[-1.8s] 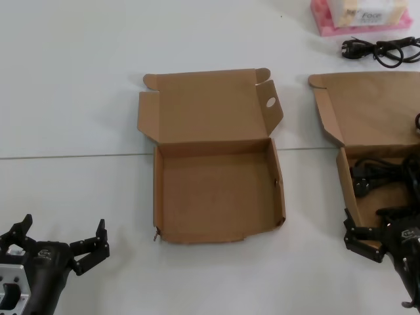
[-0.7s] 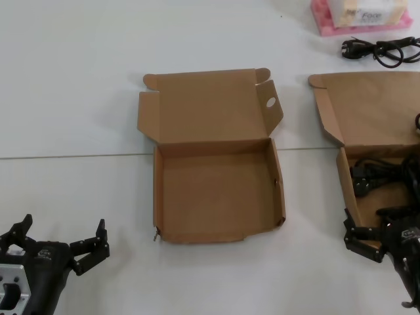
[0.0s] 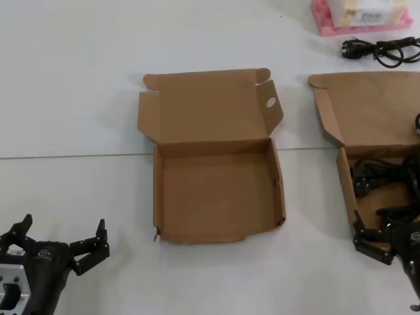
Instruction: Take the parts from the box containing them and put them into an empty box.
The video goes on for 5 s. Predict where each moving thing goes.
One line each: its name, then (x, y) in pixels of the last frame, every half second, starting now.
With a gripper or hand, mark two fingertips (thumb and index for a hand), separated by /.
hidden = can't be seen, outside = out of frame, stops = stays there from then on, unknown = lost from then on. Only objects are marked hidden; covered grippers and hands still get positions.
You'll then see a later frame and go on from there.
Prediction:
coiled black power cable: (415, 196) (415, 196) (415, 196) (415, 196) (415, 196) (413, 196) (409, 191) (361, 183) (274, 188) (242, 211) (236, 230)
right gripper: (356, 211)/(419, 188) (371, 207)/(419, 187) (383, 206)/(419, 187) (386, 209)/(419, 191) (399, 209)/(419, 197) (408, 207)/(419, 202) (408, 204)/(419, 199) (361, 196)/(373, 189) (274, 198)/(285, 188) (244, 205)/(258, 193) (234, 207)/(265, 188)

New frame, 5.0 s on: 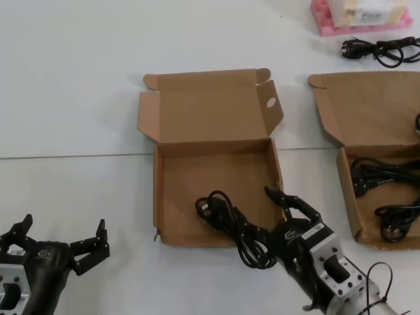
coiled black power cable: (418, 123) (418, 123) (418, 123) (418, 123) (418, 123) (418, 123) (416, 121) (391, 203) (388, 195) (387, 191) (387, 191)
coiled black power cable: (383, 51) (383, 51) (383, 51) (383, 51) (383, 51) (383, 51) (383, 51) (383, 51) (379, 45) (377, 41) hidden
right gripper: (234, 207)/(265, 188) (244, 202)/(293, 174) (259, 198)/(322, 164) (286, 197)/(352, 166) (317, 203)/(385, 176) (347, 209)/(417, 185) stops
human hand: outside outside outside outside outside outside (417, 127)/(414, 104) outside outside (381, 58)/(398, 29) outside

